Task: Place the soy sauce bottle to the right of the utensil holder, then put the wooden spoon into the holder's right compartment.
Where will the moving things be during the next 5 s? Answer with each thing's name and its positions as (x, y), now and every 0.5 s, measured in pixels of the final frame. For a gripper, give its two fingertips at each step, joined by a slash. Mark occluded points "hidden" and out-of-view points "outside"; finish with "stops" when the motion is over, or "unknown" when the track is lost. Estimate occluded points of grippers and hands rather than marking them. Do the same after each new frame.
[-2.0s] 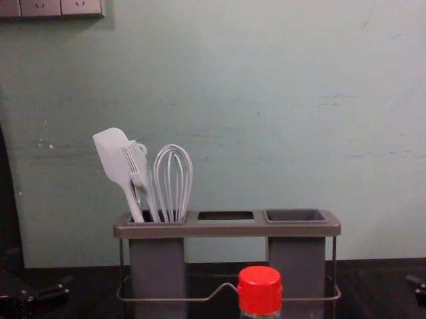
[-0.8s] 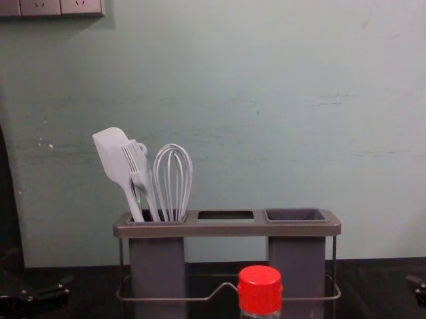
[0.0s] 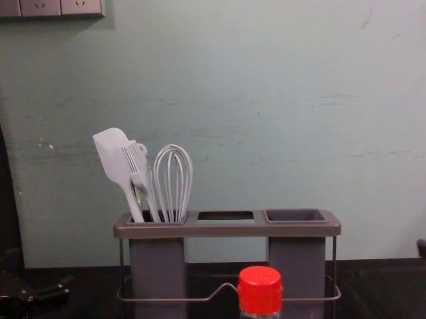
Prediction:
soy sauce bottle with red cap: (260, 296) (260, 296) (260, 296) (260, 296) (260, 296) (260, 296) (260, 296) (260, 296) (261, 296) (318, 284) (375, 272)
robot's right gripper: (423, 249)/outside outside outside (359, 316)/(384, 268) outside/(309, 280) (238, 316)/(278, 271) (239, 315)/(278, 272) (249, 301)/(269, 279) (253, 299)/(268, 282) (295, 251)/(308, 235) outside

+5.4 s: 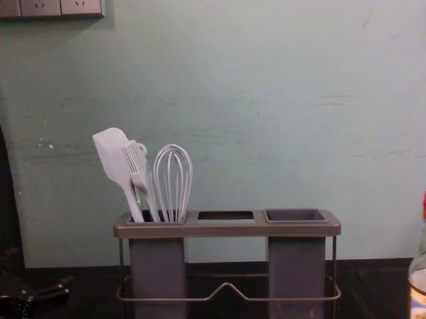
soy sauce bottle with red cap: (421, 263) (395, 257) (380, 261) (376, 263) (375, 264) (375, 267) stops
robot's right gripper: outside (389, 204)/(403, 197) (372, 212)/(385, 205) (367, 213)/(380, 206) (367, 214)/(380, 207) (370, 217)/(383, 210) (361, 220)/(390, 205) (358, 222)/(394, 203) (367, 194)/(404, 174) (363, 143)/(400, 120) (319, 236)/(366, 206)

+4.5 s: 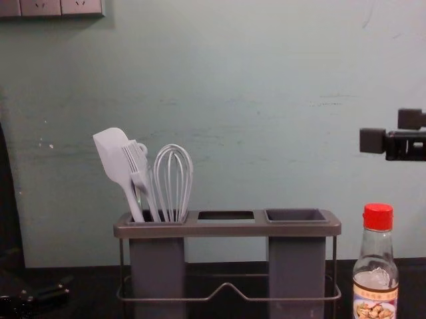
robot's right gripper: (363, 143)/(400, 120) (319, 236)/(366, 206) outside outside outside outside outside outside outside outside outside

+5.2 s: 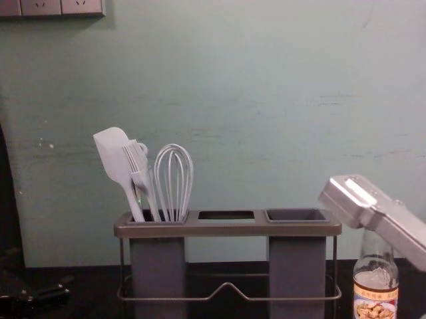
wooden spoon: hidden (288, 284) (295, 244) (305, 173) (304, 96) (291, 91) (281, 115) (282, 137) (281, 172) (283, 203) (287, 224)
robot's right gripper: outside outside/(306, 311) (244, 206)/(284, 185) (249, 89)/(292, 79) (265, 23)/(306, 23) (256, 31)/(295, 29) (247, 57)/(286, 54) (248, 78)/(286, 74) (246, 115)/(284, 109) (254, 146)/(292, 139) (264, 168)/(302, 160)

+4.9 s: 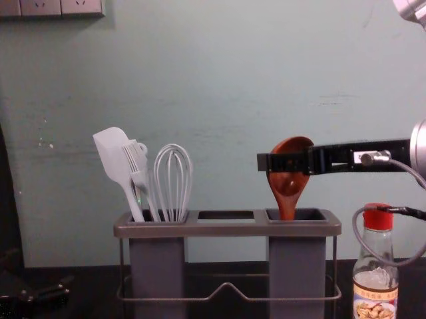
wooden spoon: (287, 223) (290, 230) (293, 231) (293, 231) (298, 230) (302, 230) (306, 230) stops
robot's right gripper: (263, 164)/(301, 156) (266, 172)/(304, 164) (262, 172)/(308, 162) (262, 172)/(308, 162) (271, 150)/(319, 140) (284, 120)/(336, 112) (348, 115)/(410, 106) outside outside (419, 284)/outside (419, 285)/outside

